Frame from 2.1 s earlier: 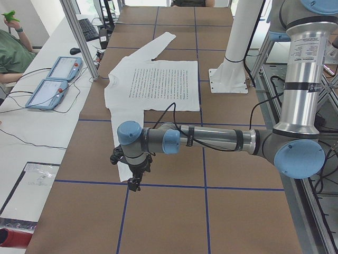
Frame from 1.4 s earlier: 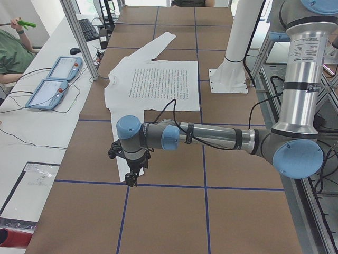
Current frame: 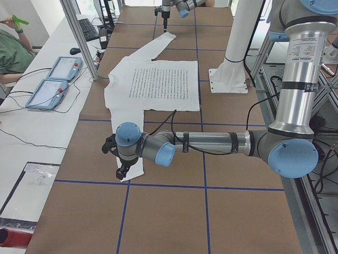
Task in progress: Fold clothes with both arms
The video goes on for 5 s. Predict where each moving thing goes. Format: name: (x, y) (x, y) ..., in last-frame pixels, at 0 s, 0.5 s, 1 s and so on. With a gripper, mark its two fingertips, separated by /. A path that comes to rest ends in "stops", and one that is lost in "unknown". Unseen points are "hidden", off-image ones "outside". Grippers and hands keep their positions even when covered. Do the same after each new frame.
green-tipped reacher tool: (17, 21) (15, 19) (13, 17) (10, 16) (14, 17) (16, 18) stops
robot's right gripper: (165, 32)/(165, 28) (168, 34)/(168, 30) (169, 35)/(169, 31) (169, 36)/(169, 33) (169, 36)/(169, 35) (166, 33)/(166, 33) (159, 32)/(159, 32) (147, 35)/(147, 35) (142, 45)/(142, 45) (141, 62)/(141, 62) (142, 76)/(142, 76)

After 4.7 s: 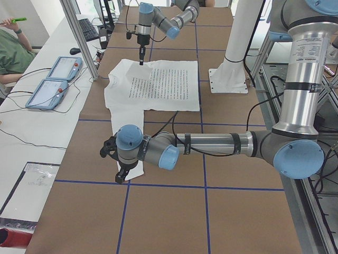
robot's left gripper: (123, 179)/(133, 162) (123, 179)/(133, 162) (122, 179)/(132, 162) (122, 180)/(132, 163) (126, 179)/(131, 161) (130, 178)/(131, 162) (131, 181)/(132, 166) (129, 181)/(130, 166) (129, 182)/(130, 168) (130, 180)/(130, 172) (130, 181)/(131, 172)
robot's right gripper: (141, 66)/(141, 66) (141, 82)/(141, 81) (139, 90)/(139, 88) (139, 89)/(139, 83) (142, 72)/(143, 65) (146, 51)/(146, 44) (149, 37)/(148, 31) stops

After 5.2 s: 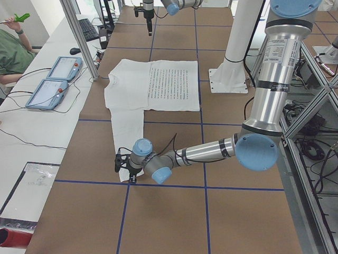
white long-sleeved printed shirt: (146, 95) (147, 94) (147, 93) (148, 92) (149, 88) (151, 85) stops
robot's left gripper: (130, 181)/(131, 172) (130, 178)/(131, 175) (128, 166)/(128, 166) (128, 131)/(128, 130) (130, 83)/(130, 83) (135, 46)/(135, 45) (143, 41)/(142, 41) (147, 50)/(147, 50) (158, 56)/(158, 54) (160, 62)/(157, 52) (159, 71)/(158, 61)
robot's right gripper: (151, 36)/(149, 30) (151, 36)/(150, 30) (152, 35)/(151, 29) (156, 32)/(155, 27) (161, 28)/(160, 22) (164, 25)/(163, 20) (164, 25)/(163, 20) (163, 26)/(163, 20) (162, 27)/(162, 22) (161, 30)/(161, 25) (165, 41)/(165, 36)

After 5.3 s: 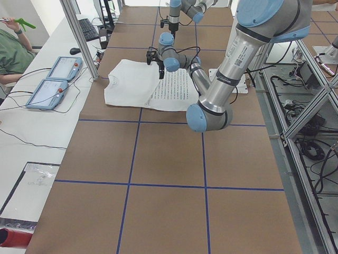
green-tipped reacher tool: (22, 22) (18, 20) (14, 18) (16, 19) (17, 20) (18, 20) (18, 20) (17, 18) (15, 16) (14, 20) (15, 21)
robot's left gripper: (161, 80)/(161, 69) (165, 91)/(166, 79) (167, 92)/(168, 81) (167, 92)/(168, 81) (167, 92)/(168, 81) (167, 91)/(168, 80) (168, 96)/(168, 85) (181, 108)/(179, 96) (195, 109)/(192, 99) (196, 111)/(193, 103) (197, 112)/(194, 105)
robot's right gripper: (173, 48)/(174, 42) (188, 58)/(188, 52) (193, 62)/(194, 56) (194, 64)/(195, 58) (195, 64)/(196, 60) (197, 63)/(197, 62) (196, 62)/(196, 62) (193, 59)/(193, 59) stops

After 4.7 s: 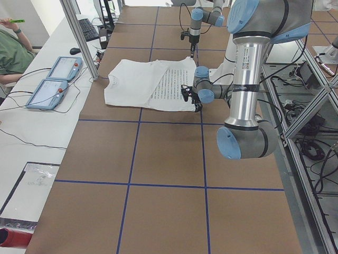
white long-sleeved printed shirt: (152, 85) (152, 84) (152, 84) (153, 83) (156, 80) (157, 80) (158, 80) (159, 80) (156, 80) (153, 80) (151, 79)
robot's left gripper: (196, 112)/(193, 104) (198, 112)/(195, 106) (197, 108)/(196, 107) (197, 102)/(197, 102) (203, 92)/(202, 91) (215, 81)/(215, 81) (215, 78)/(215, 77) (188, 75)/(188, 74) (170, 76)/(170, 75) (154, 79)/(154, 79) (139, 93)/(139, 93)
robot's right gripper: (192, 58)/(192, 58) (192, 58)/(192, 58) (192, 58)/(192, 58) (191, 55)/(191, 54) (195, 46)/(195, 46) (206, 38)/(207, 38) (198, 35)/(198, 35) (179, 36)/(180, 36) (160, 35)/(160, 35) (146, 40)/(147, 40) (139, 45)/(139, 45)

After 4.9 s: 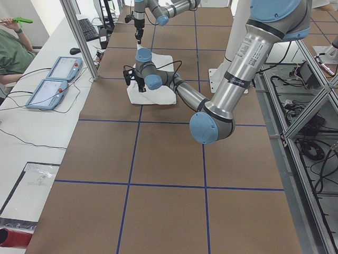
white long-sleeved printed shirt: (151, 79) (151, 80) (151, 80) (151, 80) (151, 81) (151, 82) (151, 82) (151, 82) (151, 81) (152, 80) (162, 70)
robot's left gripper: (141, 91)/(140, 91) (135, 99)/(135, 99) (133, 95)/(133, 95) (133, 94)/(133, 94) (135, 97)/(132, 89) (136, 96)/(133, 85) (138, 92)/(134, 81) (138, 93)/(134, 81) (138, 93)/(134, 81) (138, 91)/(135, 79) (138, 89)/(135, 77)
robot's right gripper: (140, 44)/(140, 44) (138, 47)/(139, 47) (139, 48)/(139, 48) (141, 51)/(141, 51) (141, 52)/(143, 49) (156, 54)/(158, 49) (165, 61)/(167, 55) (166, 61)/(167, 58) (167, 60)/(167, 59) (169, 57)/(169, 57) (180, 45)/(180, 45)

